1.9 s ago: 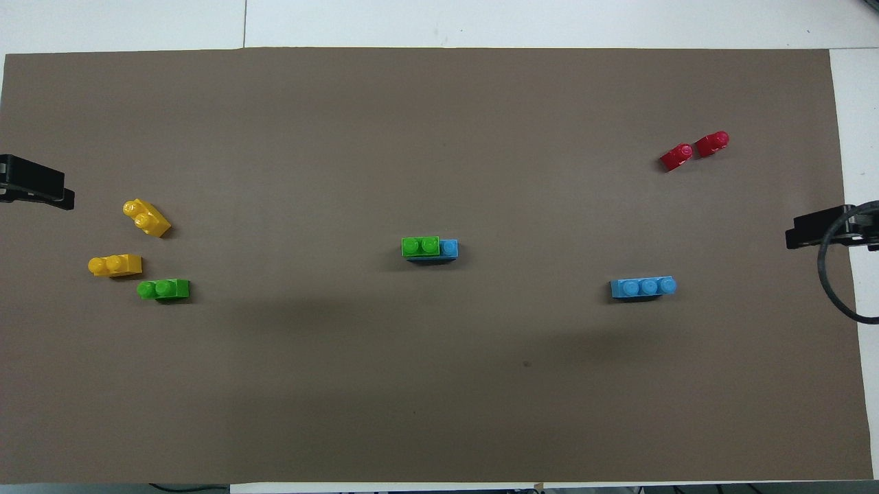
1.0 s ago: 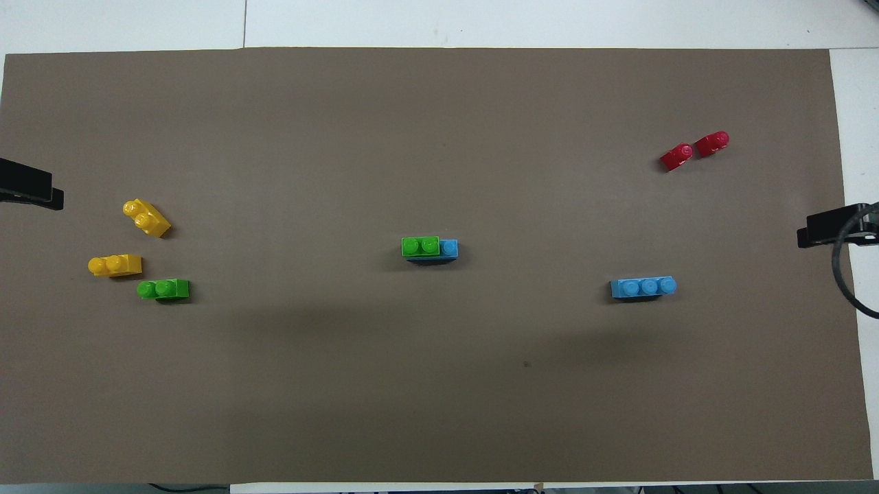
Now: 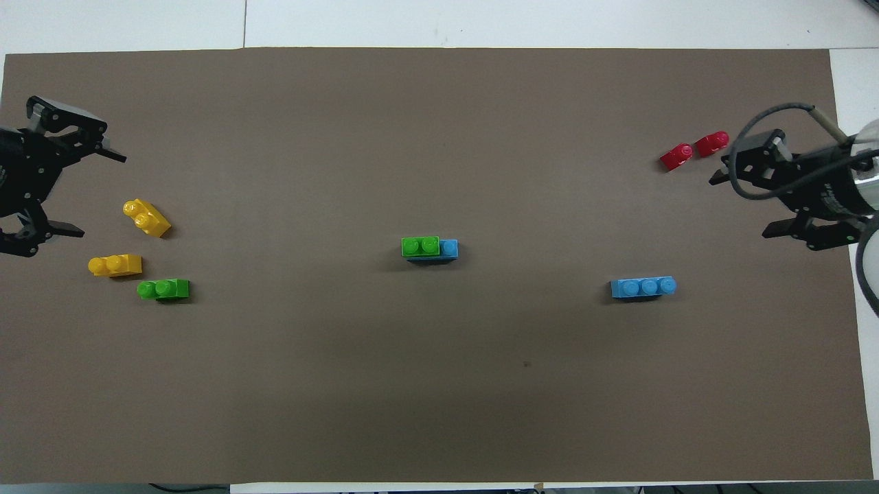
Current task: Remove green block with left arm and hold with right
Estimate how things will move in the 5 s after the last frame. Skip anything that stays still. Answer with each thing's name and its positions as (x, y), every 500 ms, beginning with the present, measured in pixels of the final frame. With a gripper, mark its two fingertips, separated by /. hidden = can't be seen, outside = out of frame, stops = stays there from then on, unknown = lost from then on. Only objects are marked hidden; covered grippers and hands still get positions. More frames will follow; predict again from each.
green block: (420, 247) (420, 247) (420, 247) (420, 247) (420, 247) (420, 247) (420, 247) (421, 246) (418, 239) (413, 231) (413, 229)
long blue block: (433, 251) (433, 251) (433, 251) (433, 251) (433, 251) (433, 251) (433, 251) (432, 249) (428, 239) (424, 231) (423, 230)
robot's left gripper: (112, 157)/(73, 226) (144, 164)/(115, 237) (258, 202)/(250, 275) (327, 222)/(333, 289) (372, 227)/(382, 286) (387, 220)/(399, 274) (390, 215)/(404, 267) (401, 220)/(414, 270) (402, 221)/(416, 269) (404, 219)/(418, 267) (402, 214)/(415, 258)
robot's right gripper: (768, 227)/(717, 180) (641, 230)/(618, 173) (563, 240)/(552, 184) (523, 240)/(518, 184) (499, 246)/(497, 195) (470, 253)/(468, 204) (455, 259)/(454, 211) (449, 255)/(449, 211) (443, 242)/(444, 218) stops

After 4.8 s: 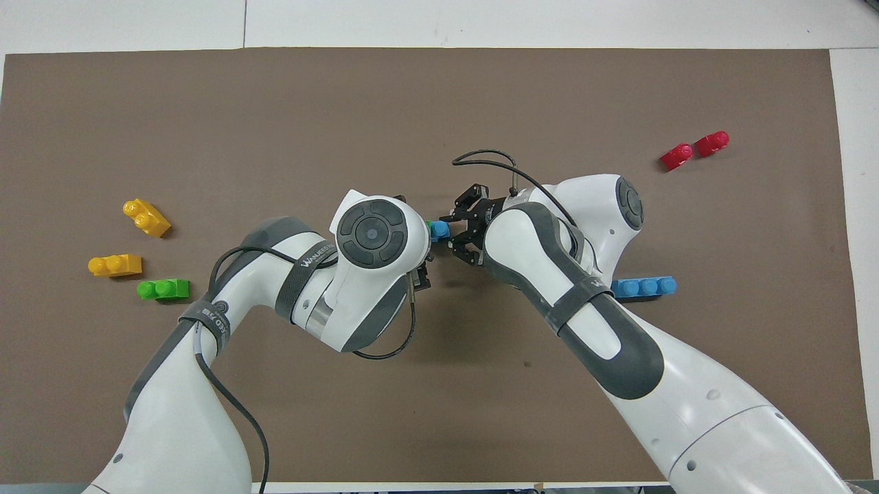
green block: (412, 231) (413, 228) (398, 218) (382, 208) (313, 195) (238, 212) (218, 221) (211, 221) stops
long blue block: (423, 231) (423, 229) (421, 228) (419, 228) (483, 176) (588, 168) (620, 184) (622, 201) (627, 210) (635, 213) (635, 213)
robot's left gripper: (404, 218)/(418, 266) (401, 215)/(409, 243) (397, 217)/(402, 235) (370, 202)/(376, 222) (303, 184)/(306, 205) (227, 197)/(221, 216) (217, 209)/(209, 226) (209, 206)/(201, 223) (204, 207)/(195, 223) (205, 204)/(193, 222) (190, 180)/(162, 220)
robot's right gripper: (442, 238)/(443, 221) (443, 237)/(444, 219) (439, 237)/(440, 219) (440, 235)/(442, 218) (496, 186)/(497, 167) (614, 174)/(614, 154) (646, 190)/(646, 172) (638, 207)/(638, 189) (647, 215)/(646, 197) (656, 220)/(653, 193) (702, 189)/(693, 130)

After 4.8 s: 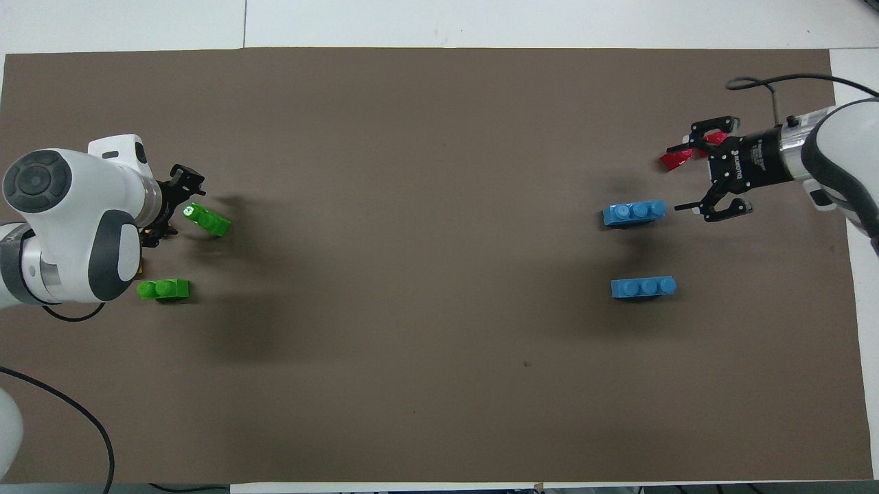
robot's left gripper: (196, 190)/(171, 226) (178, 163)/(145, 203) (149, 159)/(94, 183) (107, 161)/(37, 174) (66, 194)/outside (68, 224)/outside (80, 218)/(8, 225) (71, 225)/outside (60, 223)/outside (57, 221)/outside (53, 222)/outside
robot's right gripper: (678, 204)/(671, 151) (751, 178)/(728, 114) (842, 190)/(767, 176) (840, 202)/(764, 207) (833, 200)/(759, 200) (845, 181)/(770, 180) (851, 178)/(775, 176) (857, 180)/(779, 179) outside/(813, 194) outside/(825, 201) outside/(825, 203)

